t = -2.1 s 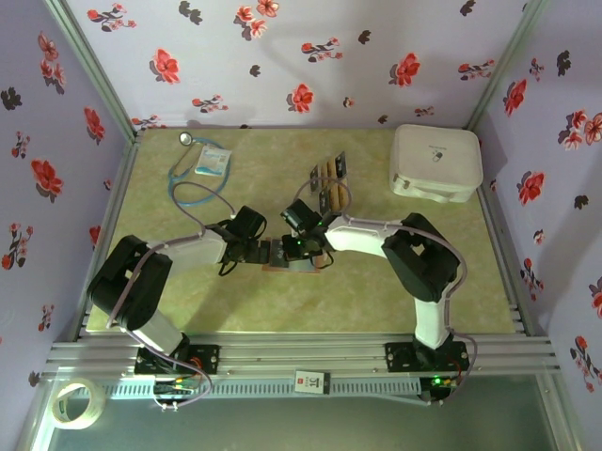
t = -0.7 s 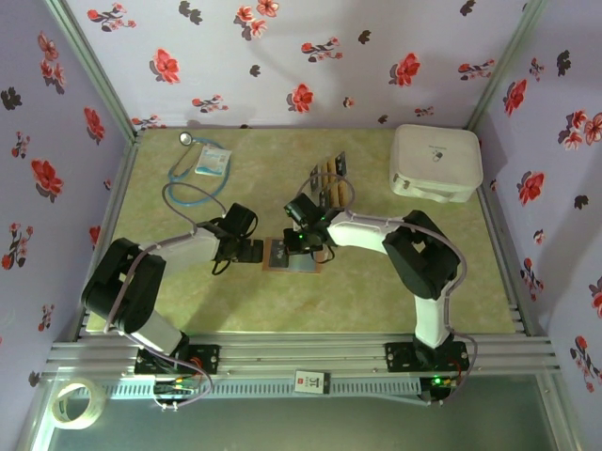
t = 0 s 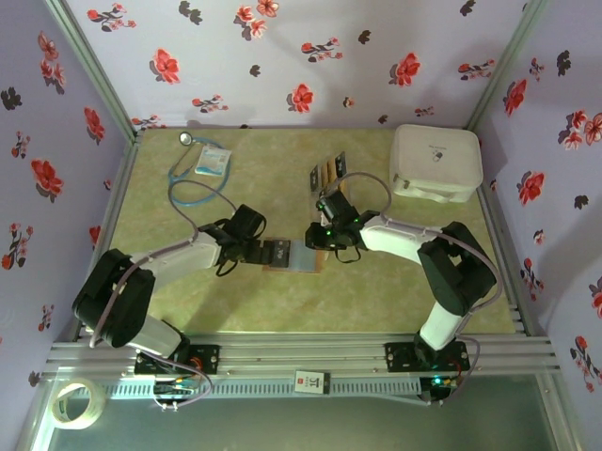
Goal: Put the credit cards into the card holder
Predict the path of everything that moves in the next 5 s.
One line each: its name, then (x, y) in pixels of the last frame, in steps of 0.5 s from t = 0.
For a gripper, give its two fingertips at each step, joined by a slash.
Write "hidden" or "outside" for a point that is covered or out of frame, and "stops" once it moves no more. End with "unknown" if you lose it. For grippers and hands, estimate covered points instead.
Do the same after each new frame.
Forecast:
robot's left gripper: (234, 248)/(266, 252) (242, 252)/(274, 257) (243, 252)/(274, 257) (245, 253)/(276, 258) (250, 249)/(282, 255) (251, 249)/(282, 255) (251, 249)/(282, 255) (257, 248)/(289, 255) (259, 251)/(290, 259) stops
robot's right gripper: (309, 241)/(314, 242) (307, 243)/(311, 243) (305, 246)/(306, 247) (298, 248)/(298, 248) (306, 243)/(306, 243) (308, 244)/(308, 244) (305, 247)/(305, 247) (304, 247)/(304, 247) (303, 247)/(303, 247) stops

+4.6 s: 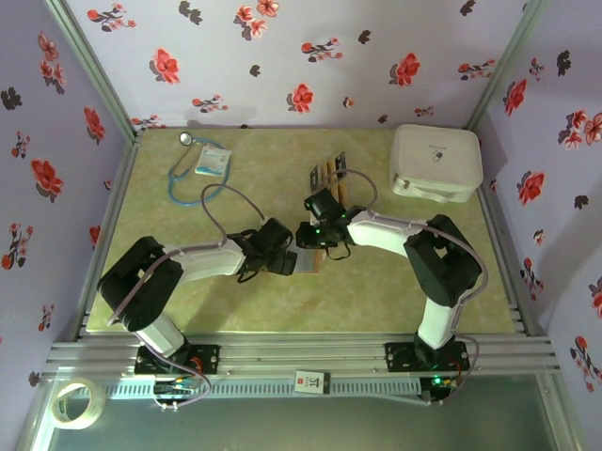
robot's left gripper: (257, 253)/(288, 260) (257, 253)/(288, 261) (244, 237)/(277, 242) (227, 237)/(261, 239) (227, 238)/(261, 239) (229, 242)/(262, 245) (230, 243)/(264, 245) (232, 242)/(265, 245) (234, 235)/(267, 237) (227, 224)/(261, 224) (220, 228)/(254, 228)
robot's right gripper: (301, 242)/(306, 242) (297, 244)/(303, 245) (284, 244)/(290, 245) (268, 244)/(275, 245) (266, 240)/(280, 242) (313, 236)/(329, 237) (328, 253)/(328, 253) (327, 247)/(347, 246) (341, 187)/(378, 185) (325, 192)/(344, 189) (329, 197)/(337, 195)

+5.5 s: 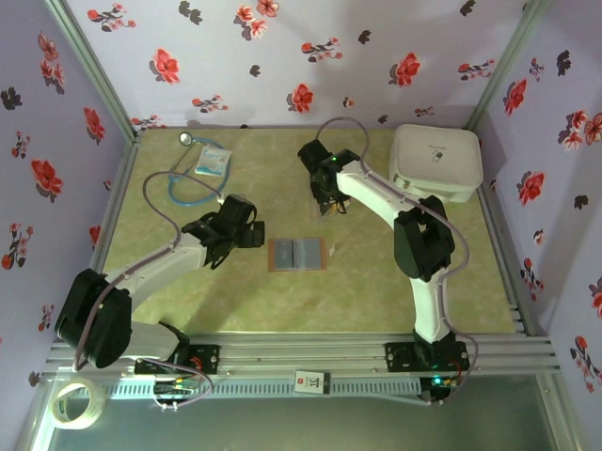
gold credit card: (334, 196) (334, 196) (334, 196) (334, 196) (334, 196) (334, 196) (334, 196) (333, 196) (332, 194) (330, 192) (320, 203)
robot's right gripper: (331, 198)/(339, 196) (332, 196)/(339, 194) (332, 195)/(340, 193) (332, 195)/(336, 193) (330, 195)/(334, 193) (327, 193)/(331, 192) (328, 198)/(332, 197) (328, 195)/(333, 194) (329, 191)/(330, 191) (329, 185)/(329, 185) (323, 202)/(323, 202)

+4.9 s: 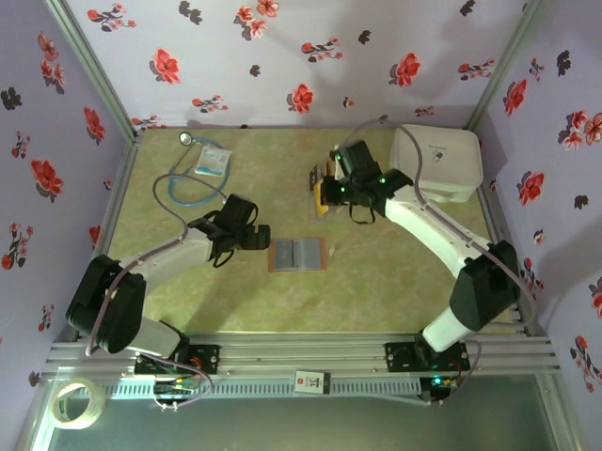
gold credit card: (322, 197) (313, 227) (307, 242) (304, 242) (301, 243) (301, 245) stops
robot's left gripper: (230, 235)/(262, 235) (240, 242)/(272, 247) (244, 246)/(276, 253) (243, 252)/(274, 259) (242, 252)/(273, 259) (242, 251)/(274, 257) stops
robot's right gripper: (325, 192)/(325, 192) (315, 233)/(315, 233) (313, 239)/(313, 239) (311, 238)/(311, 238) (308, 240)/(308, 240) (307, 243)/(307, 243) (307, 243)/(307, 243) (307, 244)/(307, 244) (305, 246)/(305, 246) (308, 249)/(308, 249) (312, 246)/(312, 246)

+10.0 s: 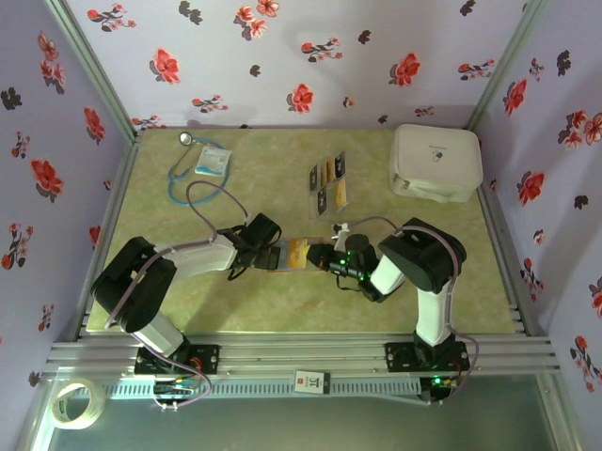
gold credit card: (298, 253) (297, 253) (296, 253) (294, 254) (292, 253) (292, 253) (288, 253) (280, 252) stops
robot's left gripper: (238, 251)/(270, 256) (238, 251)/(270, 256) (238, 251)/(270, 256) (234, 249)/(266, 253) (226, 246)/(258, 248) (223, 247)/(255, 250) (225, 246)/(257, 250) (227, 246)/(259, 251) (228, 248)/(260, 251) (225, 251)/(258, 253) (224, 253)/(256, 255)
robot's right gripper: (305, 251)/(305, 251) (302, 251)/(302, 252) (296, 246)/(304, 249) (298, 236)/(310, 237) (307, 246)/(307, 246) (306, 254)/(306, 254) (301, 253)/(301, 253) (293, 251)/(293, 251) (291, 251)/(291, 251) (295, 251)/(295, 251) (296, 253)/(296, 253)

